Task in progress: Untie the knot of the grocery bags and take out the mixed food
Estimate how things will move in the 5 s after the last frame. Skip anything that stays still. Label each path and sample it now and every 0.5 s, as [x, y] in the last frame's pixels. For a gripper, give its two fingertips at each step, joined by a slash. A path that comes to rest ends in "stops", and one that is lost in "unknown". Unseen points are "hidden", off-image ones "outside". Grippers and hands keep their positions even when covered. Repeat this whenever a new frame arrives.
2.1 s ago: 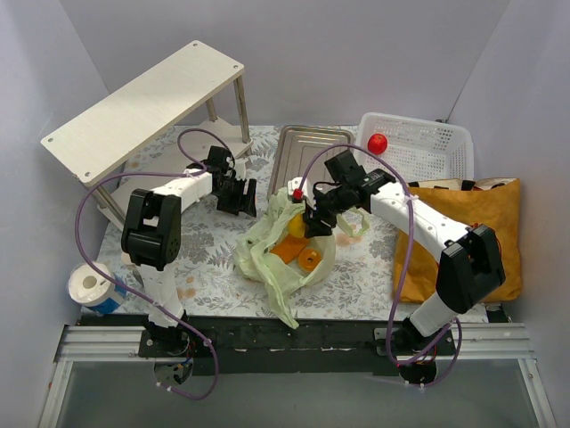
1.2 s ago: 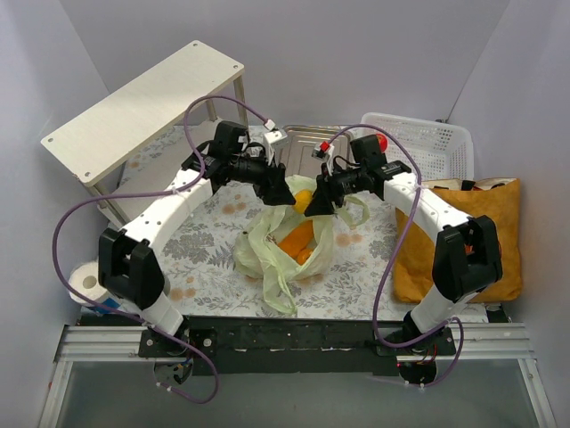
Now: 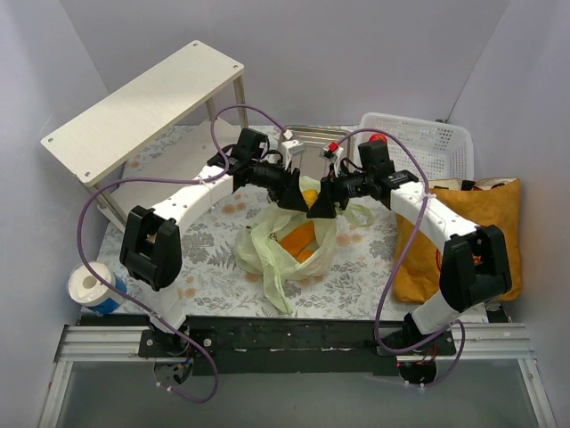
yellow lemon: [309, 199] [303, 199] [299, 196] [314, 184] [357, 157] [402, 135] [407, 149] [422, 153] [436, 157] [434, 156] [431, 156]
robot's left gripper: [304, 202]/[309, 209] [295, 196]/[299, 208] [293, 195]/[297, 208] [283, 190]/[296, 212] [274, 181]/[293, 201] [266, 181]/[286, 201] [259, 178]/[280, 195] [251, 191]/[273, 210] [243, 218]/[263, 238] [241, 226]/[260, 247] [235, 224]/[256, 243]
robot's right gripper: [306, 214]/[313, 202] [312, 197]/[316, 171] [299, 206]/[300, 188] [304, 201]/[306, 189] [368, 138]/[380, 134] [394, 140]/[410, 138] [391, 145]/[417, 141] [330, 146]/[340, 136] [304, 269]/[304, 255] [301, 255]/[299, 236] [301, 249]/[294, 228]

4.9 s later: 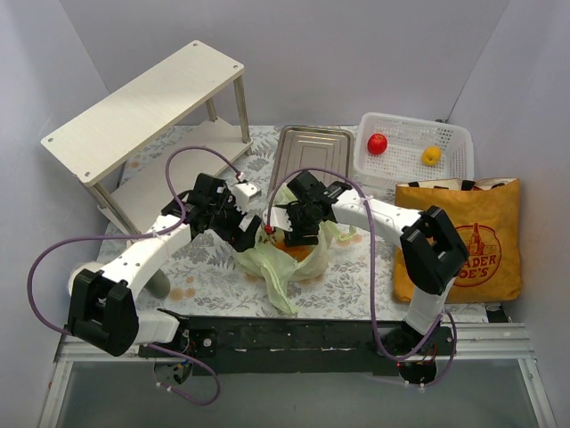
light green plastic bag: [287, 247] [285, 245] [284, 243] [298, 237] [306, 235] [310, 241] [316, 241] [324, 242] stops
baguette: [292, 244] [290, 239] [288, 233] [306, 228] [308, 227] [315, 230] [303, 217] [296, 199] [300, 191] stops
robot's left gripper: [234, 225]/[255, 245] [231, 219]/[252, 236] [241, 206]/[262, 225] [248, 187]/[269, 214] [245, 235]/[254, 248] [237, 242]/[238, 243] [225, 201]/[242, 219] [251, 147]/[263, 174] [284, 164]/[289, 187] [285, 178]/[287, 183] [285, 175]/[288, 181]
robot's right gripper: [299, 245]/[294, 224] [294, 239]/[293, 238] [296, 231]/[296, 231] [311, 230]/[311, 230] [315, 228]/[315, 228] [334, 234]/[334, 234] [320, 221]/[320, 221] [309, 198]/[309, 198] [310, 198]/[310, 198] [319, 202]/[327, 174] [301, 196]/[311, 169]

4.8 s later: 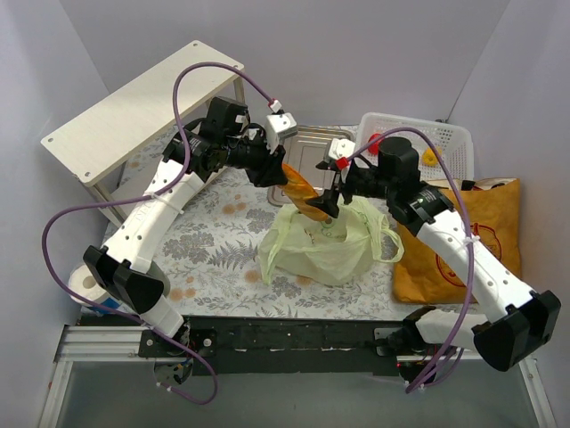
light green plastic bag: [324, 242] [322, 236] [325, 239] [325, 239] [325, 239] [325, 239] [324, 240] [322, 243] [322, 249] [322, 255] [321, 257]
baguette: [302, 191] [299, 181] [297, 129] [295, 145] [295, 155] [297, 160] stops
robot's left gripper: [285, 176]/[288, 181] [274, 157]/[288, 175] [214, 122]/[243, 137] [224, 153]/[250, 168] [229, 163]/[253, 178] [232, 166]/[256, 180] [261, 173]/[278, 190] [305, 195]/[316, 211] [316, 213]/[316, 215] [310, 228]/[311, 229] [310, 230]/[310, 232]
robot's right gripper: [305, 199]/[316, 167] [298, 183]/[300, 178] [301, 131]/[302, 131] [299, 145]/[299, 145] [299, 150]/[299, 150] [295, 149]/[312, 152] [321, 122]/[342, 107] [334, 207]/[341, 193] [341, 293]/[338, 280] [333, 278]/[331, 264] [327, 280]/[324, 260]

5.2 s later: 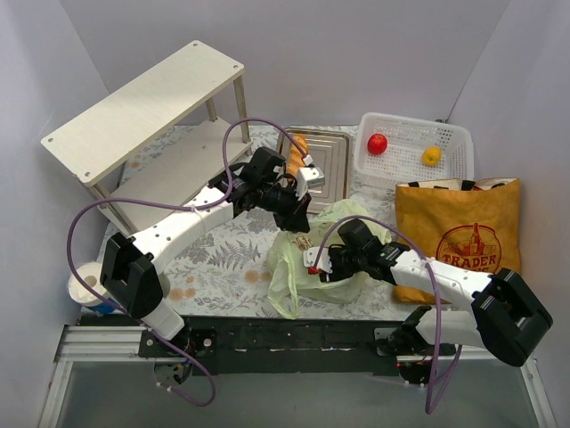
white-iced donut with orange base: hidden hidden [318, 239] [311, 227] [311, 229] [310, 228] hidden [305, 199] [302, 199] [302, 185] [319, 149]
robot's left gripper: [310, 230]/[310, 231] [305, 232]/[306, 233] [290, 207]/[295, 232] [309, 205]/[304, 229] [310, 211]/[301, 235] [308, 217]/[302, 237] [310, 224]/[310, 227] [299, 209]/[300, 210] [297, 208]/[298, 209] [280, 193]/[294, 203] [246, 184]/[267, 199]
robot's right gripper: [324, 274]/[323, 262] [328, 258]/[328, 258] [325, 243]/[325, 243] [312, 232]/[312, 232] [314, 233]/[314, 233] [313, 230]/[313, 230] [316, 222]/[321, 202] [322, 206]/[329, 182] [308, 209]/[311, 194] [304, 184]/[304, 184] [326, 149]/[326, 149]

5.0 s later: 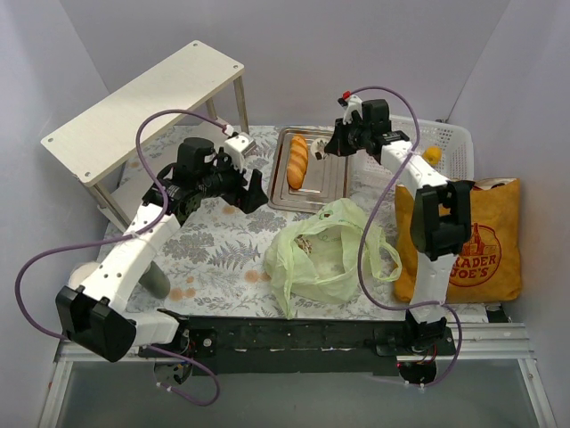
light green plastic bag: [325, 255] [325, 255] [325, 255] [325, 255] [323, 257] [318, 268] [307, 274] [304, 272] [303, 269] [306, 260] [311, 253]
chocolate-drizzled donut: [303, 243] [303, 243] [303, 243] [303, 243] [304, 246] hidden [288, 267] [288, 264] [288, 259] hidden [304, 255]
robot's left gripper: [247, 183]/[268, 198] [237, 191]/[258, 205] [235, 195]/[256, 208] [242, 191]/[261, 206] [281, 215]/[288, 236] [291, 259]/[291, 261] [272, 261]/[272, 277] [237, 223]/[244, 231] [249, 257]/[253, 261] [259, 260]/[263, 264] [252, 259]/[257, 264]
robot's right gripper: [326, 149]/[326, 149] [324, 148]/[324, 148] [319, 149]/[333, 147] [316, 123]/[338, 116] [326, 236]/[330, 219] [335, 291]/[333, 274] [320, 279]/[321, 263] [306, 274]/[309, 258] [292, 271]/[298, 252] [277, 258]/[283, 246] [300, 255]/[300, 255]

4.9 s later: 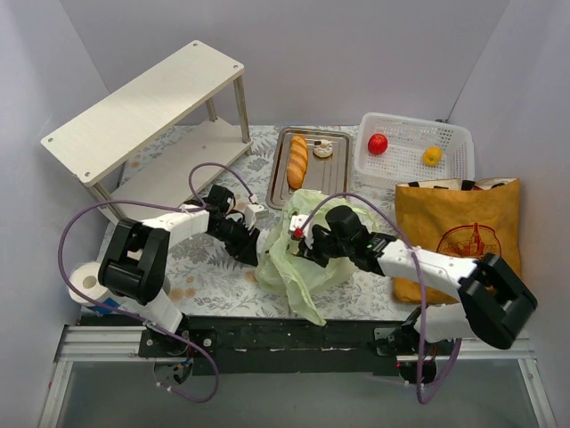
light green plastic bag: [311, 252] [311, 259] [317, 267] [323, 261] [323, 261] [321, 260] [320, 260] [319, 258] [315, 259] [284, 261] [270, 265]
chocolate-drizzled donut: [300, 253] [312, 268] [308, 288] [308, 277] [310, 273] [311, 270] [311, 273] [314, 272] [325, 243] [323, 184] [323, 155]
robot's left gripper: [254, 259]/[258, 264] [253, 235]/[262, 251] [266, 254]/[274, 269] [270, 253]/[278, 265] [276, 259]/[278, 265] [273, 261]/[275, 266] [273, 261]/[275, 267] [272, 260]/[275, 267] [268, 259]/[271, 266] [236, 266]/[239, 273] [219, 275]/[223, 282]
robot's right gripper: [297, 255]/[297, 255] [314, 264]/[314, 264] [310, 288]/[311, 272] [305, 290]/[308, 270] [310, 273]/[310, 273] [313, 258]/[313, 258] [313, 286]/[310, 273] [313, 272]/[313, 272] [330, 245]/[330, 245] [325, 196]/[325, 196] [319, 161]/[319, 161]

